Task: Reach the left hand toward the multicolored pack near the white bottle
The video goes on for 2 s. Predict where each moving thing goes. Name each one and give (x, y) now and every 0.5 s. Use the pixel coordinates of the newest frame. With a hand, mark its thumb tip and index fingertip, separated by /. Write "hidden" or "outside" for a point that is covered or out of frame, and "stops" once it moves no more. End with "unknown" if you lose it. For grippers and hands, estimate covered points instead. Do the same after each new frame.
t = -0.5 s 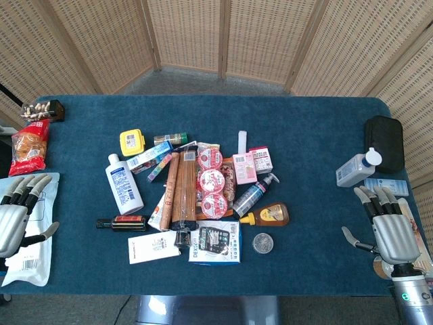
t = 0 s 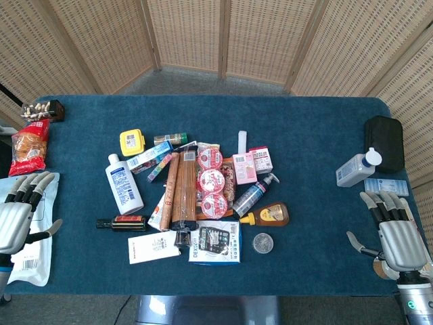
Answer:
left robot hand: (60, 221)/(53, 175) (102, 204)/(99, 160) (140, 192)/(139, 153) (159, 177)/(159, 148) (167, 163)/(160, 146)
right robot hand: (348, 233)/(361, 194) (349, 234)/(363, 194) (360, 235)/(376, 196) (370, 236)/(389, 198) (377, 240)/(398, 202)

